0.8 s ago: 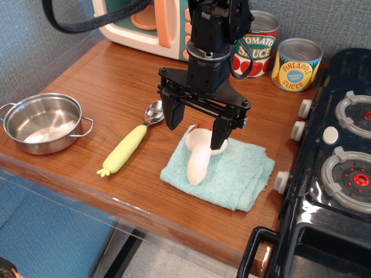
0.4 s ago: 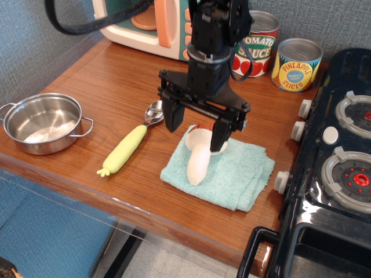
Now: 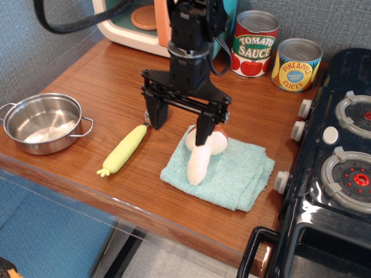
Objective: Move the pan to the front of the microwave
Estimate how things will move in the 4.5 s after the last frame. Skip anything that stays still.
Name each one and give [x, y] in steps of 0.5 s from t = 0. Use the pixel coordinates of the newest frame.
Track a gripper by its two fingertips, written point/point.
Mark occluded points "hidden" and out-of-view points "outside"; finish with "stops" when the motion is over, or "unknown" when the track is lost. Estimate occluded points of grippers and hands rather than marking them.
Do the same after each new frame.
silver metal pan: [43, 123] [43, 123] [43, 123] [43, 123] [43, 123] [59, 115] [79, 101] [104, 81] [106, 76] [105, 76]
black robot gripper: [157, 129]/[200, 145] [111, 118]/[154, 127] [66, 107]/[108, 109] [63, 115]/[99, 117] [67, 121]/[89, 122] [86, 114]/[99, 115] [106, 102]/[114, 103] [129, 83]/[137, 85] [131, 82]/[139, 84] [125, 83]/[140, 85]

